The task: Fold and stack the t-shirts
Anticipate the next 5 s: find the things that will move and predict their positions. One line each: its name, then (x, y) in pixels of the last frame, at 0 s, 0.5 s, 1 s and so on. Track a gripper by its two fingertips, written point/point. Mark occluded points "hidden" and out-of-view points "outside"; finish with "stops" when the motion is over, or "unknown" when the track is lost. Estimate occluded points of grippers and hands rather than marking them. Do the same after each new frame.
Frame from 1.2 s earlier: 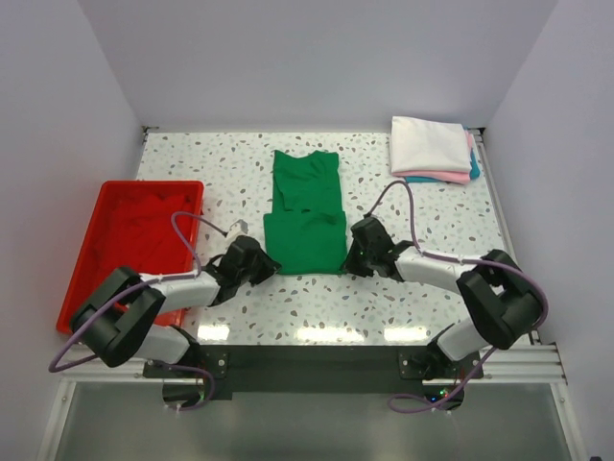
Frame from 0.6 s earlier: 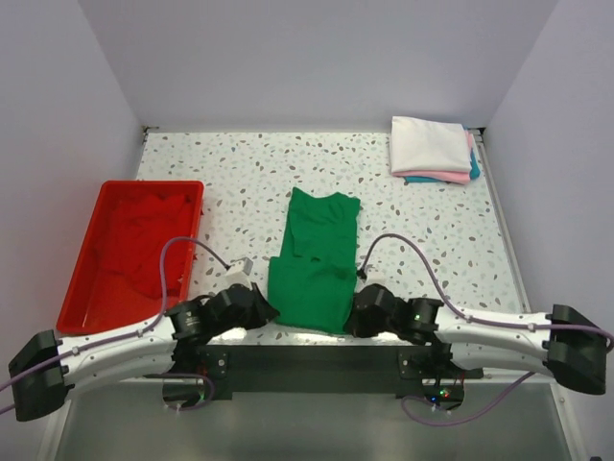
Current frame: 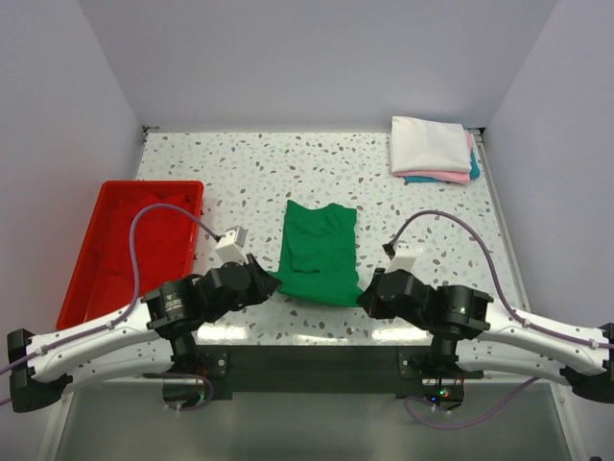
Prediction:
green t-shirt: (319, 255) (321, 250) (320, 235) (320, 235) (320, 235) (323, 237) (322, 239) (338, 209) (370, 162) (387, 141) (417, 145)
robot's left gripper: (278, 281)/(279, 281) (286, 244)/(287, 244) (280, 207)/(294, 200) (269, 224)/(274, 221) (276, 237)/(279, 236) (283, 242)/(286, 240) (283, 242)/(294, 237) (274, 220)/(291, 214) (268, 232)/(286, 228) (269, 233)/(287, 231) (273, 236)/(291, 234)
robot's right gripper: (359, 299)/(359, 299) (365, 254)/(365, 254) (343, 193)/(362, 197) (358, 218)/(378, 222) (350, 233)/(370, 235) (338, 232)/(360, 235) (346, 236)/(347, 236) (363, 191)/(363, 191) (389, 135)/(390, 135) (403, 117)/(404, 117) (438, 124)/(456, 125)

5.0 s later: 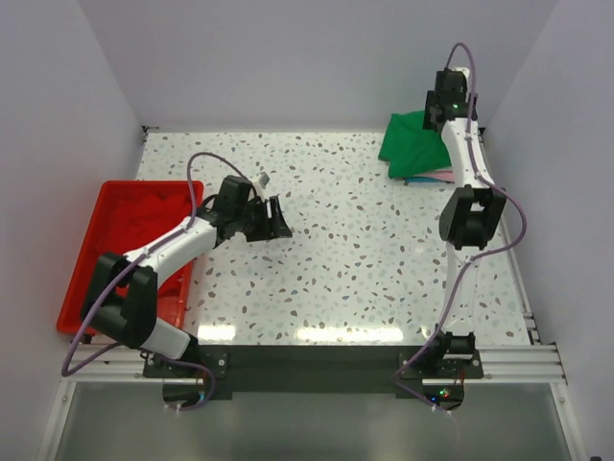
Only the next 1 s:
robot's right gripper: (437, 125)/(463, 127) (384, 153)/(416, 158) (344, 223)/(375, 223)

